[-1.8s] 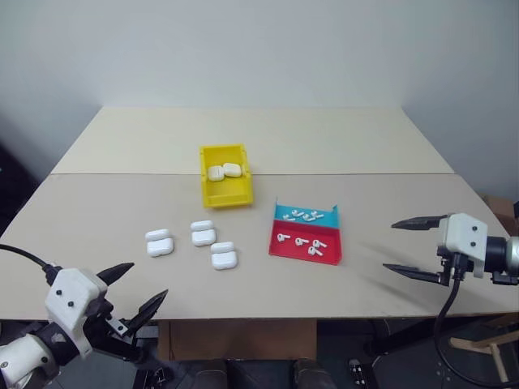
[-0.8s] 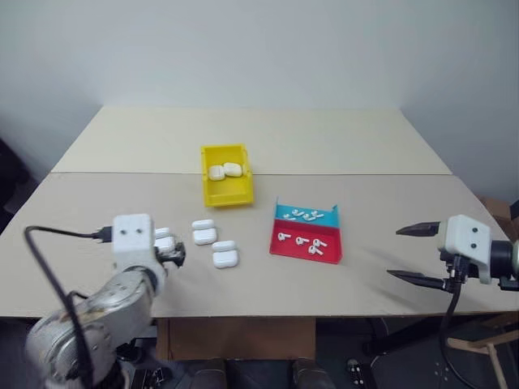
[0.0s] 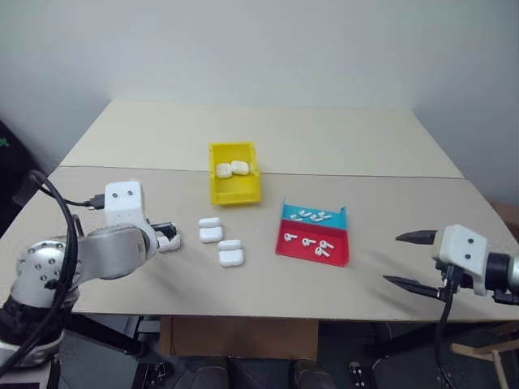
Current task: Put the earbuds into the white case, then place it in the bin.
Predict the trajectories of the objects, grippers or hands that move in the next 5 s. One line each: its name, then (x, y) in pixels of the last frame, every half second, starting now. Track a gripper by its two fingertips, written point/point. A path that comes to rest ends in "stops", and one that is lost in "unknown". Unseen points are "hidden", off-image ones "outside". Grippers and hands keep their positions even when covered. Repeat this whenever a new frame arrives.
white earbud case: (167, 238) (165, 240) (165, 240) (165, 241) (165, 240) (165, 240) (163, 217) (161, 193) (202, 205) (238, 252) (238, 264)
left gripper: (146, 231)/(176, 229) (147, 236)/(179, 234) (149, 241)/(183, 237) (151, 245)/(185, 240) (151, 245)/(182, 240) (152, 246)/(180, 241) (149, 223)/(179, 222) (147, 200)/(179, 203) (189, 202)/(215, 222) (230, 239)/(247, 271) (231, 248)/(247, 282)
right gripper: (395, 238)/(383, 276) (397, 241)/(384, 278) (400, 242)/(386, 279) (405, 241)/(389, 278) (404, 244)/(389, 280) (404, 246)/(388, 281) (409, 238)/(392, 273) (414, 230)/(396, 265) (394, 229)/(380, 256) (337, 250)/(334, 259) (315, 241)/(313, 252)

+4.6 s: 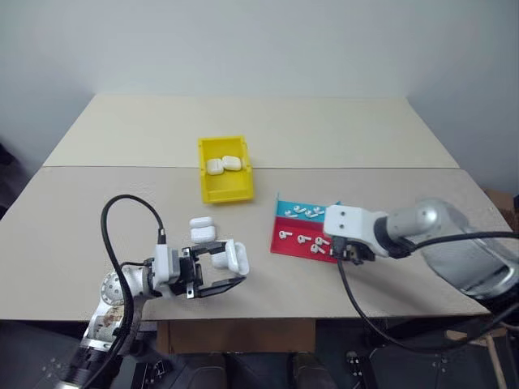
white earbud case: (237, 258) (238, 265) (239, 262) (239, 261) (239, 260) (239, 257) (251, 231) (277, 202) (277, 206) stops
white earbud: (317, 249) (312, 246) hidden hidden hidden hidden hidden (315, 128) (300, 154) (289, 172) (284, 180)
white earbud: (311, 215) hidden hidden hidden hidden hidden hidden (304, 212) (302, 212) (300, 212) hidden
red and blue tray: (308, 231) (304, 229) (302, 229) (302, 229) (302, 229) (302, 229) (302, 229) (301, 228) stops
left gripper: (230, 244)/(246, 277) (231, 250)/(247, 284) (230, 246)/(250, 280) (230, 246)/(249, 279) (230, 245)/(249, 278) (229, 244)/(249, 276) (241, 222)/(263, 252) (268, 195)/(293, 227) (269, 199)/(292, 233) stops
right gripper: (332, 247)/(330, 257) (311, 240)/(308, 250) (311, 241)/(309, 251) (311, 241)/(309, 251) (310, 242)/(308, 250) (310, 243)/(308, 249) (309, 199)/(306, 206) (315, 119)/(307, 133) (299, 143)/(292, 158) (287, 162)/(281, 177) (283, 170)/(277, 184)

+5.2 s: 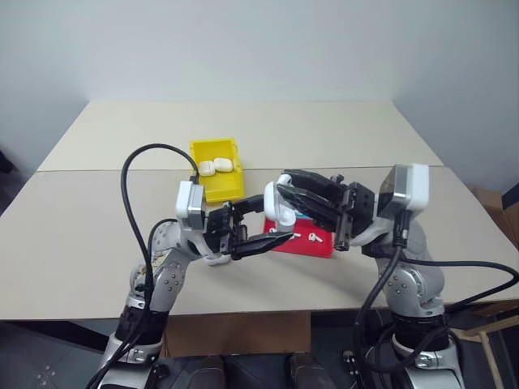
white earbud case: (280, 206) (279, 206) (280, 207) (281, 208) (262, 224) (242, 246) stops
white earbud: (284, 182) (285, 184) (285, 188) (283, 200) (267, 215) (246, 237) stops
left gripper: (272, 200)/(294, 234) (271, 200)/(294, 233) (272, 201)/(294, 234) (272, 203)/(294, 235) (255, 213)/(272, 248) (236, 233)/(252, 267) (235, 232)/(254, 265) stops
right gripper: (283, 171)/(277, 186) (285, 174)/(279, 188) (284, 176)/(279, 189) (284, 182)/(280, 193) (312, 170)/(307, 183) (310, 177)/(307, 190) (305, 191)/(301, 201) (299, 200)/(296, 209) (297, 205)/(293, 214) stops

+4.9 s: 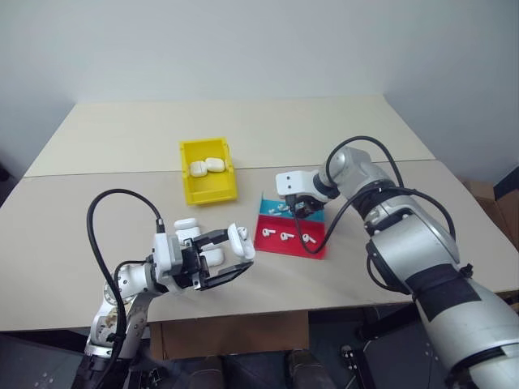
white earbud case: (242, 242) (244, 244) (244, 244) (244, 244) (243, 246) (242, 246) (242, 246) (242, 243) (255, 208) (272, 189) (279, 195)
white earbud: (242, 233) (245, 235) (246, 234) (245, 234) (244, 236) (243, 237) (243, 236) (243, 234) (257, 198) (276, 180) (282, 187)
white earbud: hidden hidden hidden hidden hidden hidden hidden hidden (298, 128) (326, 154) (291, 183)
left gripper: (234, 233)/(254, 263) (236, 234)/(256, 264) (236, 234)/(256, 263) (236, 233)/(256, 263) (235, 235)/(255, 265) (234, 236)/(255, 265) (234, 235)/(255, 264) (234, 234)/(255, 262) (246, 201)/(269, 228) (264, 185)/(287, 213) (270, 192)/(292, 219)
right gripper: (295, 208)/(293, 216) (294, 209)/(291, 217) (294, 209)/(291, 217) (294, 210)/(291, 217) (295, 211)/(292, 217) (294, 211)/(292, 217) (294, 212)/(292, 217) (291, 207)/(290, 212) (299, 123)/(294, 131) (325, 146)/(320, 157) (291, 176)/(285, 188)

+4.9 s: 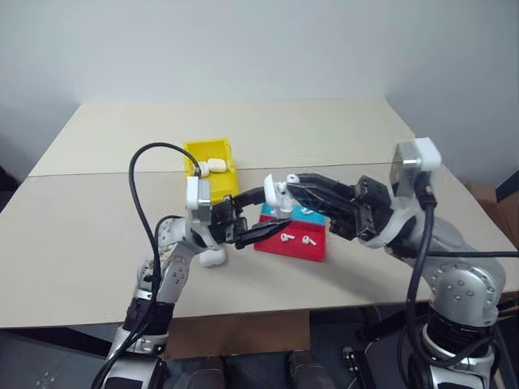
white earbud case: (279, 195) (279, 195) (279, 195) (279, 195) (281, 195) (294, 194) (298, 189) (278, 167) (257, 145) (231, 138) (225, 166)
white earbud: (282, 187) (282, 186) (282, 186) (282, 186) (285, 187) (298, 188) (307, 189) hidden hidden hidden hidden
white earbud: (292, 182) (286, 190) (286, 193) (286, 196) (287, 200) (300, 199) (309, 199) hidden hidden hidden hidden
left gripper: (270, 192)/(292, 220) (271, 191)/(294, 219) (271, 191)/(294, 218) (271, 191)/(294, 218) (273, 191)/(294, 218) (285, 187)/(305, 214) (289, 181)/(308, 206) (267, 160)/(288, 183) (245, 139)/(268, 160) (216, 131)/(244, 135) (209, 137)/(241, 137)
right gripper: (292, 175)/(286, 186) (287, 182)/(281, 192) (290, 186)/(285, 197) (293, 190)/(288, 203) (300, 185)/(295, 196) (283, 175)/(279, 182) (278, 171)/(276, 175) (307, 157)/(304, 161) (335, 143)/(333, 147) (344, 161)/(343, 165) (349, 170)/(349, 175)

